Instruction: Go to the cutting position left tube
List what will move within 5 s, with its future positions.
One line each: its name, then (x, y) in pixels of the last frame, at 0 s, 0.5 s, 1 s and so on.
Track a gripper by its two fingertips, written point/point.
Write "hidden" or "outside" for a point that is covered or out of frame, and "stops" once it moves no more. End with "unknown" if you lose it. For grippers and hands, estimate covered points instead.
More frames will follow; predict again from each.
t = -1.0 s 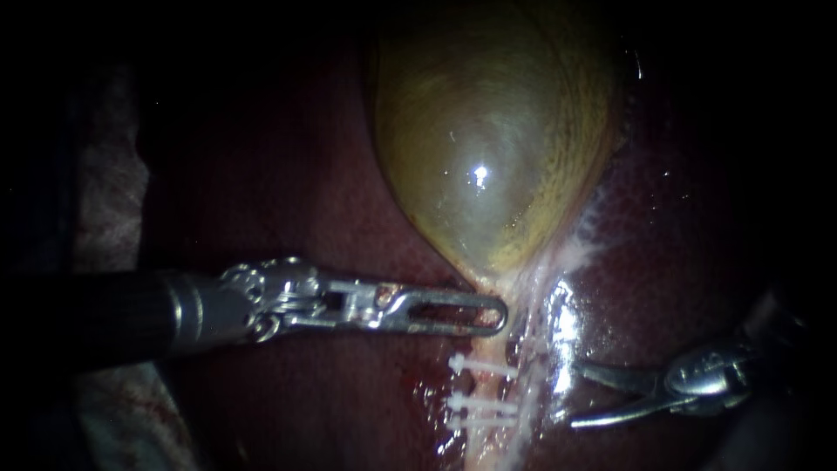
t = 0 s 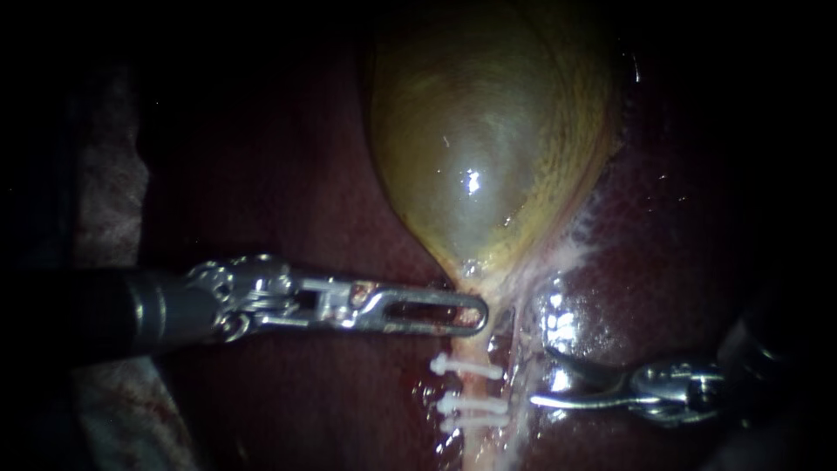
right gripper: (531, 399)/(544, 349) (488, 396)/(515, 358) (473, 415)/(496, 375) (471, 422)/(487, 379) (463, 423)/(480, 381) (452, 420)/(474, 383) (443, 417)/(469, 384) (437, 412)/(465, 384) (430, 408)/(461, 385) stops

